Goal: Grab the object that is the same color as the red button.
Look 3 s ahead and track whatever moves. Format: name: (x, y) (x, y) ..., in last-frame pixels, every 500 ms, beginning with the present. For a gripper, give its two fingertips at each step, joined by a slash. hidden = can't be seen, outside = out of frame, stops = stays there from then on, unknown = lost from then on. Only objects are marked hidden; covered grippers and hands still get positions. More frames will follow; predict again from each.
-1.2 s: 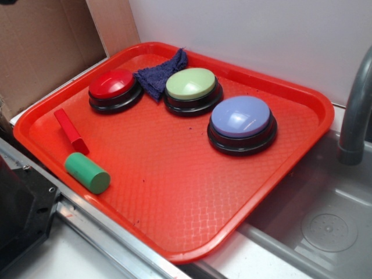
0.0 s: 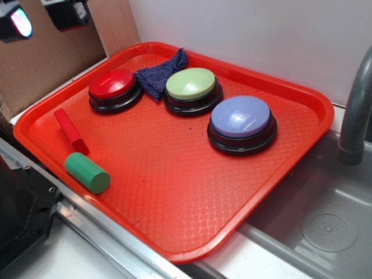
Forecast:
red rectangular block: (71, 132) (71, 132) (71, 132) (71, 132) (71, 132) (69, 107) (66, 83)
robot's right gripper: (29, 39)/(74, 28) (45, 79)/(88, 59) (51, 110)/(91, 93) (56, 132)/(95, 116) (66, 139)/(99, 126) (76, 132)/(96, 124) (73, 89)/(94, 85)

